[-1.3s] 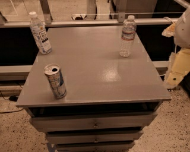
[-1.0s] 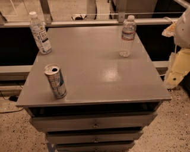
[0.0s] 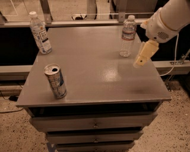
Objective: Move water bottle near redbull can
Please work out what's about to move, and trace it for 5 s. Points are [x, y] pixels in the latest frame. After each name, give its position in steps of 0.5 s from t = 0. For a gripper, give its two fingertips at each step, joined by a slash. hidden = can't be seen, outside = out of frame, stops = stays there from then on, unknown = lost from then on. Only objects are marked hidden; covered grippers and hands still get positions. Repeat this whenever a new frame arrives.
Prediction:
clear water bottle with red-striped label: [128, 37] [128, 37] [128, 37] [128, 37] [128, 37] [128, 37] [129, 36] [127, 33] [126, 33] [117, 42] [102, 53]
robot gripper: [136, 65]/[141, 26] [132, 59]/[143, 22] [127, 53]/[142, 20] [124, 48]/[140, 21] [123, 44]/[136, 22] [123, 40]/[132, 24] [124, 36]/[130, 27] [122, 34]/[128, 25] [121, 34]/[127, 26] [113, 42]/[118, 33] [99, 52]/[105, 42]

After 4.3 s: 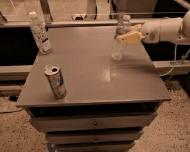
clear water bottle with red-striped label: [121, 39] [107, 49] [96, 52] [89, 53] [86, 59] [83, 62] [80, 64] [76, 66] [74, 67] [72, 66] [72, 66]
robot gripper: [117, 39]/[123, 30] [104, 49]/[109, 39] [93, 52]/[98, 42] [86, 54]/[91, 43] [83, 61]/[87, 47] [81, 64]/[83, 49] [78, 67]/[79, 51] [75, 69]/[74, 52] [73, 72]/[71, 54] [74, 73]/[70, 52] [82, 79]/[71, 48]

